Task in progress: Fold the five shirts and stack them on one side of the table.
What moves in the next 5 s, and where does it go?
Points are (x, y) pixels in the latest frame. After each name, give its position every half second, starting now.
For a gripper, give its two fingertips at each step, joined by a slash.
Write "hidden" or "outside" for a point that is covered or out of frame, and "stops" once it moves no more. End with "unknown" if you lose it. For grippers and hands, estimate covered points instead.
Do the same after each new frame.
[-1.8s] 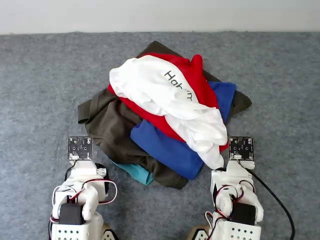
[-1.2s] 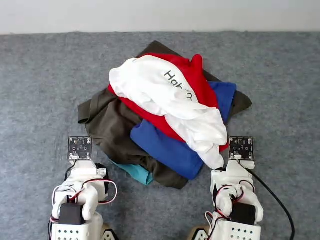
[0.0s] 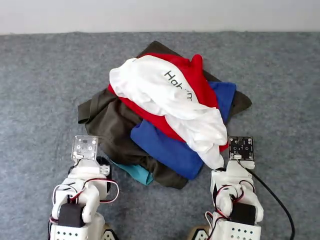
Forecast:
white shirt: (169, 106) (169, 106) (169, 106) (169, 106) (169, 105) (168, 101) (143, 78) (77, 99) (19, 123) (26, 116) (26, 116)
red shirt: (171, 98) (171, 98) (171, 98) (171, 98) (171, 98) (169, 95) (147, 80) (73, 114) (8, 152) (19, 149) (19, 149)
left gripper: (92, 158)/(96, 159) (89, 125)/(93, 126) (102, 116)/(110, 119) (126, 115)/(140, 130) (150, 115)/(170, 141) (158, 113)/(167, 123) (114, 77)/(119, 81) outside outside outside outside

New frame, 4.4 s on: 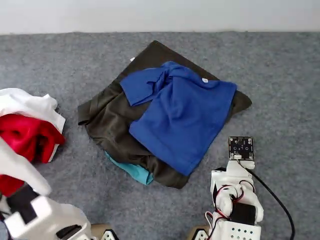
royal blue shirt: (178, 114) (178, 114) (178, 114) (177, 111) (177, 107) (176, 105) (176, 108) (176, 111) (175, 111) (172, 107) (118, 97)
dark olive shirt: (160, 115) (160, 115) (160, 115) (160, 111) (161, 107) (161, 105) (160, 107) (159, 109) (159, 110) (157, 105) (108, 107)
teal shirt: (157, 123) (157, 123) (157, 123) (157, 121) (157, 118) stops
left gripper: outside outside (134, 136)/(155, 152) (135, 131)/(151, 144) (136, 125)/(146, 133) (137, 123)/(142, 127) (135, 132)/(145, 140) (133, 138)/(144, 147) (131, 140)/(138, 146) (124, 127)/(128, 131) (69, 105)/(72, 107)

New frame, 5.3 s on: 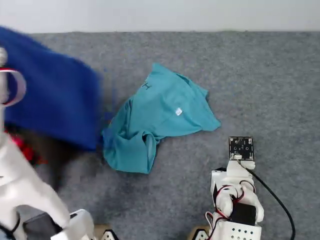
royal blue shirt: (44, 92) (40, 114) (36, 132) stops
dark olive shirt: (36, 122) (32, 139) (29, 153) stops
left gripper: (0, 104)/(2, 104) outside outside (42, 113)/(62, 109) (116, 149)/(135, 161) (128, 157)/(147, 174) (132, 163)/(144, 178) (138, 169)/(144, 177) (138, 170)/(146, 182) (138, 171)/(148, 187) (140, 170)/(150, 186)

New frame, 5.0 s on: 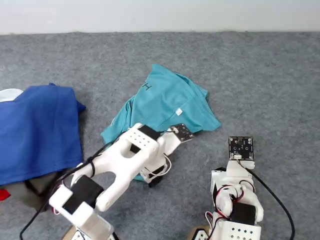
teal shirt: (158, 119) (158, 118) (159, 110) (158, 105) (144, 114) (141, 119) (140, 119) (140, 119) (140, 120) (142, 122) (146, 128)
left gripper: (140, 170)/(150, 186) (146, 166)/(150, 170) (129, 144)/(133, 148) (93, 122)/(97, 125) (64, 126)/(69, 128) (66, 142)/(71, 143) (67, 142)/(72, 144) (67, 142)/(72, 144) (68, 143)/(72, 145) (69, 146)/(73, 148) (70, 148)/(74, 150)
right gripper: (223, 170)/(227, 170) (223, 170)/(227, 170) (223, 170)/(227, 170) (223, 170)/(227, 170) (222, 173)/(226, 173) (218, 149)/(222, 149) (203, 134)/(208, 132) (191, 119)/(198, 114) (176, 118)/(185, 109) (173, 121)/(182, 111) (182, 124)/(191, 113)

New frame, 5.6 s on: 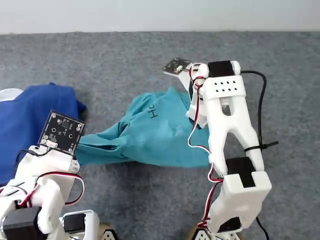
teal shirt: (151, 134) (151, 136) (151, 136) (151, 137) (151, 139) (152, 138) (153, 137) (155, 141) (159, 148) (159, 151) (159, 151)
left gripper: (70, 151)/(75, 153) (70, 151)/(75, 153) (70, 151)/(75, 153) (71, 153)/(76, 155) (73, 155)/(78, 157) (73, 155)/(77, 157) (72, 154)/(76, 156) (80, 159)/(84, 161) (94, 166)/(98, 169) stops
right gripper: (193, 127)/(202, 115) (189, 145)/(197, 127) (190, 148)/(195, 130) (188, 149)/(192, 134) (183, 149)/(186, 140) (190, 149)/(192, 144) (207, 150)/(209, 145) (216, 164)/(217, 159) (212, 189)/(213, 184) (208, 199)/(210, 192) (204, 202)/(206, 194)

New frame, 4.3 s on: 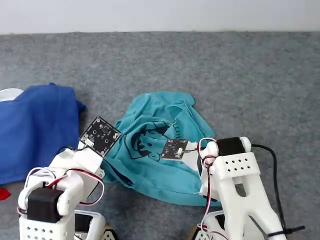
teal shirt: (159, 151) (159, 151) (159, 148) (158, 138) (153, 116) (158, 135) (164, 144) (168, 138) (168, 122) (169, 106) (168, 115)
left gripper: (95, 166)/(99, 170) (95, 166)/(99, 170) (92, 161)/(96, 164) (80, 140)/(85, 142) (34, 83)/(44, 91) (10, 84)/(13, 93) (38, 71)/(41, 82) (81, 51)/(86, 63) (92, 32)/(97, 43) (103, 14)/(109, 22) (105, 58)/(109, 64)
right gripper: (210, 197)/(211, 193) (206, 202)/(207, 190) (207, 193)/(208, 188) (223, 161)/(225, 157) (247, 107)/(251, 103) (295, 116)/(300, 111) (287, 113)/(292, 109) (258, 99)/(262, 94) (251, 77)/(256, 72) (245, 55)/(250, 49) (238, 83)/(243, 78)

